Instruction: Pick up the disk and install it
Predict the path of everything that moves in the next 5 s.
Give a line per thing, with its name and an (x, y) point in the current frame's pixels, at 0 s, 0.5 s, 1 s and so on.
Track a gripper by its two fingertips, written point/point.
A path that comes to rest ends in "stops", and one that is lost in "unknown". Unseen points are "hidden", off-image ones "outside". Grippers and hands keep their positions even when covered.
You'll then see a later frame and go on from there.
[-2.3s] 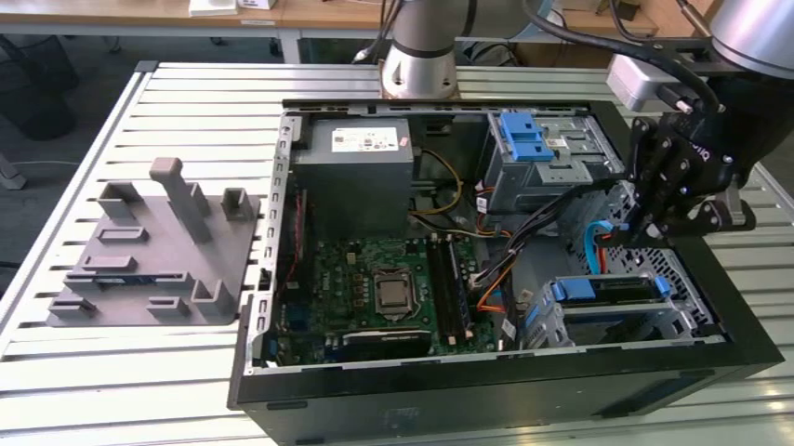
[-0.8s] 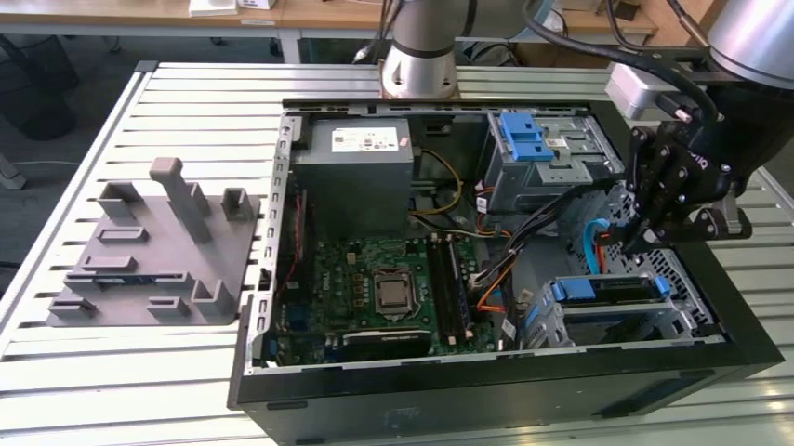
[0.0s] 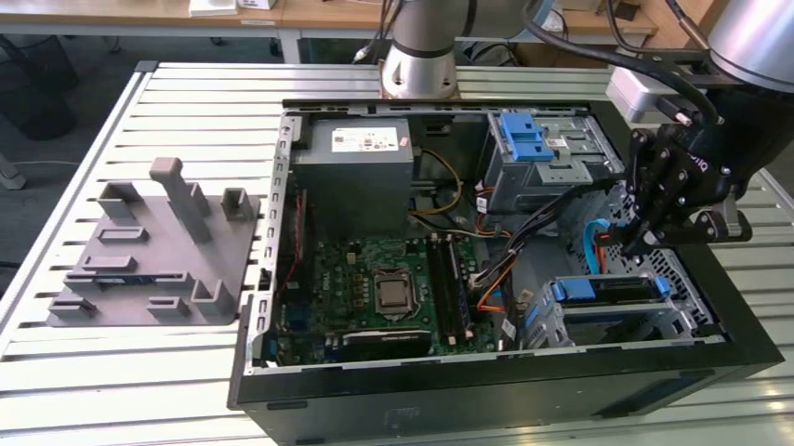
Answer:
black robot gripper: (617, 249)/(623, 255) (617, 251)/(623, 257) (618, 251)/(624, 258) (618, 251)/(624, 258) (618, 254)/(624, 260) (618, 259)/(624, 265) (618, 264)/(624, 270) (617, 267)/(624, 273) (617, 270)/(623, 276) stops

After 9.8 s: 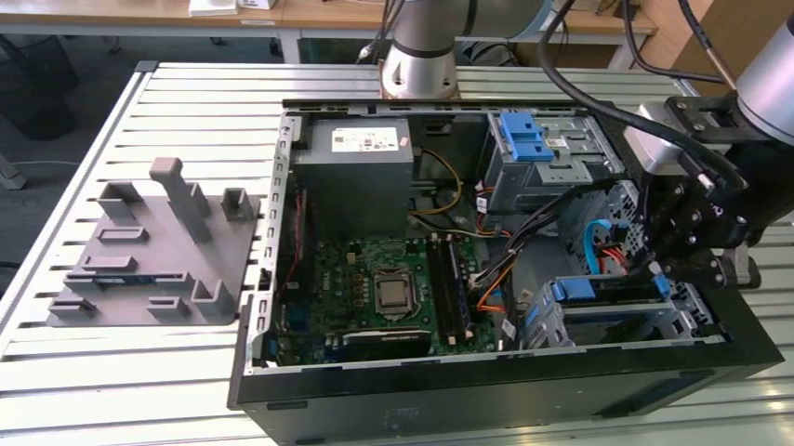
black robot gripper: (625, 271)/(631, 278) (625, 271)/(631, 278) (626, 271)/(632, 277) (627, 270)/(633, 276) (629, 266)/(635, 272) (632, 262)/(638, 268) (635, 257)/(641, 264) (632, 254)/(638, 260) (628, 251)/(635, 257) (625, 248)/(631, 255) (623, 242)/(629, 248)

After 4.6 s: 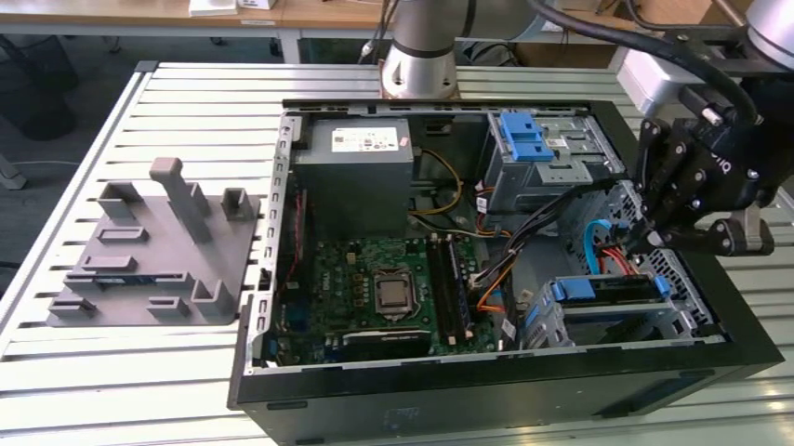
black robot gripper: (624, 248)/(630, 254) (622, 241)/(628, 247) (618, 233)/(624, 239) (613, 224)/(619, 230) (614, 228)/(620, 234) (613, 231)/(619, 237) (610, 231)/(616, 237) (607, 232)/(614, 238) (605, 234)/(611, 240) (602, 236)/(608, 242) (599, 238)/(606, 244)

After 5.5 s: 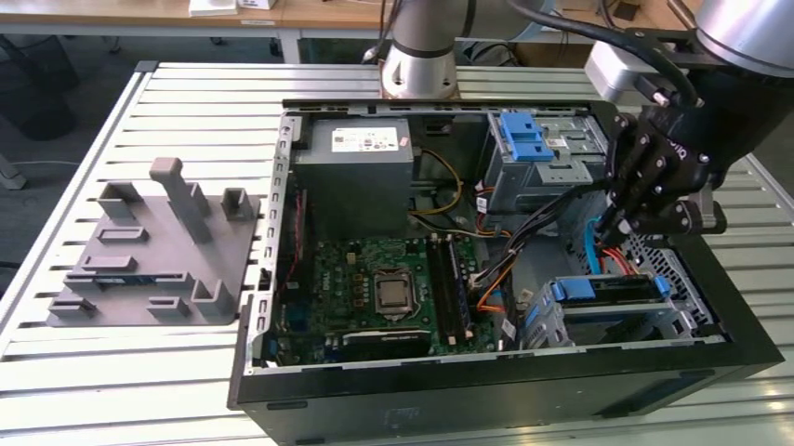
black robot gripper: (597, 240)/(603, 247) (596, 243)/(602, 249) (595, 245)/(602, 251) (595, 248)/(601, 254) (594, 250)/(600, 256) (595, 255)/(601, 261) (595, 260)/(601, 267) (595, 265)/(602, 272) (596, 270)/(603, 277) stops

